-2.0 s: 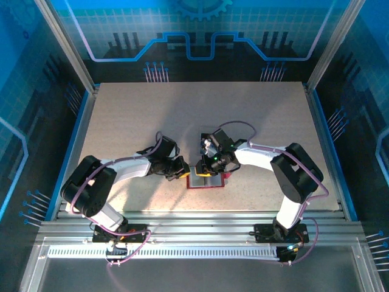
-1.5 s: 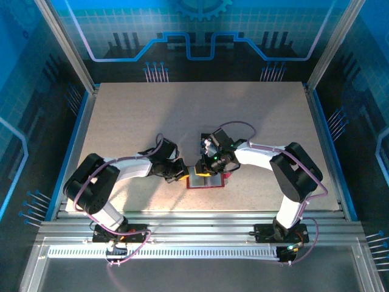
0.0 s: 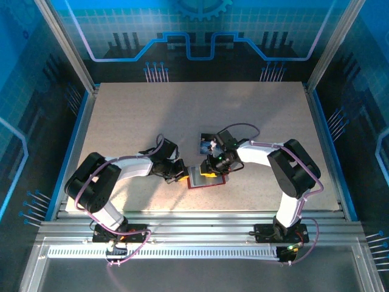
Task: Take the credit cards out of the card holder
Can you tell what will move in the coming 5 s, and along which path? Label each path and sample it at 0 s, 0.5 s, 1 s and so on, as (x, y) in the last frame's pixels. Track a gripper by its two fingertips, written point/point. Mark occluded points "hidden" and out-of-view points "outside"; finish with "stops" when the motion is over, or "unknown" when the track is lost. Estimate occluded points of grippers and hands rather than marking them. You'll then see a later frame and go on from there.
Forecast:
robot's left gripper: (188, 174)/(188, 173) (189, 171)/(190, 170) (189, 164)/(192, 162) (194, 169)/(199, 167) (195, 172)/(200, 169) (198, 171)/(201, 169) (199, 168)/(204, 166) (206, 167)/(210, 164) (210, 171)/(215, 169) (210, 173)/(219, 169) (211, 173)/(220, 169)
robot's right gripper: (205, 172)/(210, 172) (205, 174)/(210, 174) (205, 174)/(209, 175) (205, 173)/(209, 174) (205, 173)/(209, 174) (206, 172)/(209, 173) (211, 167)/(214, 168) (218, 162)/(222, 163) (221, 159)/(225, 160) (225, 158)/(229, 159) (226, 159)/(230, 160)

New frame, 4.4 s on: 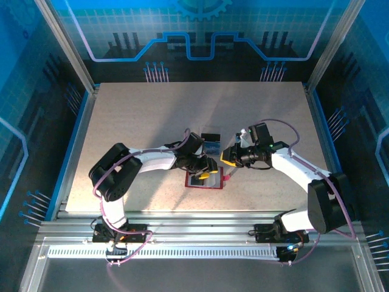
robot's left gripper: (211, 173)/(218, 169) (211, 173)/(220, 169) (210, 172)/(220, 168) (200, 168)/(209, 163) (193, 169)/(199, 166) (193, 171)/(196, 169) (192, 173)/(194, 172) stops
robot's right gripper: (225, 158)/(228, 159) (226, 159)/(230, 160) (226, 160)/(230, 161) (222, 162)/(226, 163) (211, 170)/(215, 171) (205, 171)/(209, 172) (203, 172)/(207, 173) (203, 173)/(207, 174) (205, 174)/(209, 175) stops

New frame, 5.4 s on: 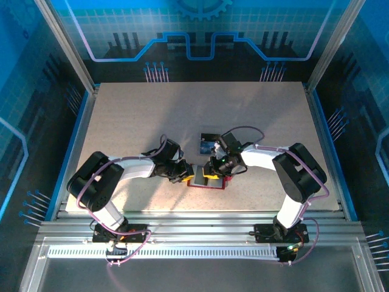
black credit card: (202, 175) (203, 175) (203, 175) (203, 175) (203, 175) (203, 175) (204, 175) (205, 175) (210, 175) (215, 174) (217, 164)
robot's right gripper: (208, 173)/(212, 174) (209, 173)/(213, 173) (210, 170)/(214, 170) (211, 171)/(215, 172) (210, 172)/(214, 173) (210, 173)/(213, 174) (211, 173)/(213, 174) (213, 172)/(214, 173) (218, 171)/(219, 172) (222, 170)/(222, 171) (225, 161)/(226, 161)

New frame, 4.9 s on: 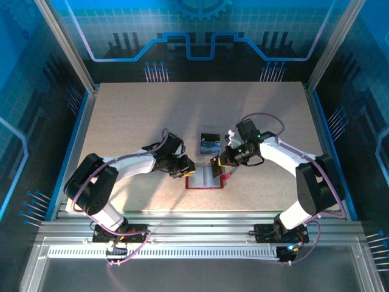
black credit card: (216, 167) (221, 154) (222, 139) (216, 132) (213, 132) (212, 134) (212, 136) stops
robot's left gripper: (192, 170)/(195, 168) (186, 168)/(189, 166) (180, 167)/(183, 166) (176, 167)/(179, 165) (174, 167)/(177, 165) (174, 168)/(177, 166) (173, 168)/(176, 166) (173, 169)/(176, 167) (177, 170)/(180, 168) (185, 173)/(187, 173) (189, 173)/(189, 173)
robot's right gripper: (224, 163)/(225, 163) (229, 149)/(230, 149) (229, 135)/(229, 135) (223, 129)/(224, 129) (218, 127)/(218, 127) (216, 132)/(216, 132) (217, 133)/(216, 131) (217, 135)/(217, 132) (209, 146)/(210, 142) (209, 152)/(211, 150) (205, 159)/(207, 158)

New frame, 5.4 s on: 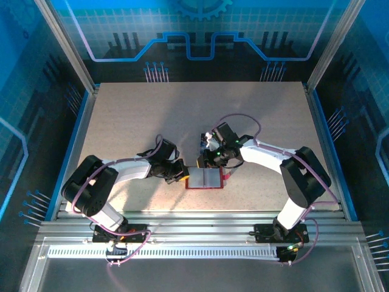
robot's right gripper: (202, 164)/(205, 163) (200, 165)/(203, 164) (197, 170)/(200, 170) (197, 175)/(201, 174) (198, 175)/(203, 175) (198, 175)/(203, 174) (198, 175)/(203, 174) (201, 174)/(206, 173) (202, 175)/(207, 174) (205, 176)/(210, 176) (206, 177)/(211, 176)

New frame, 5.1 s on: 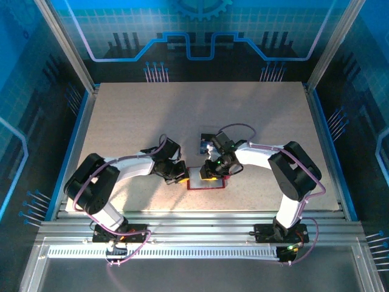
robot's left gripper: (188, 176)/(189, 176) (191, 171)/(195, 169) (192, 174)/(198, 171) (194, 174)/(198, 172) (197, 174)/(200, 172) (198, 172)/(202, 169) (205, 166)/(211, 163) (215, 167)/(224, 163) (217, 171)/(226, 167) stops
robot's right gripper: (206, 177)/(211, 176) (206, 177)/(211, 176) (206, 177)/(211, 176) (207, 176)/(212, 176) (207, 177)/(212, 176) (209, 169)/(215, 168) (226, 166)/(233, 166) (230, 169)/(237, 169) (233, 169)/(240, 169) stops

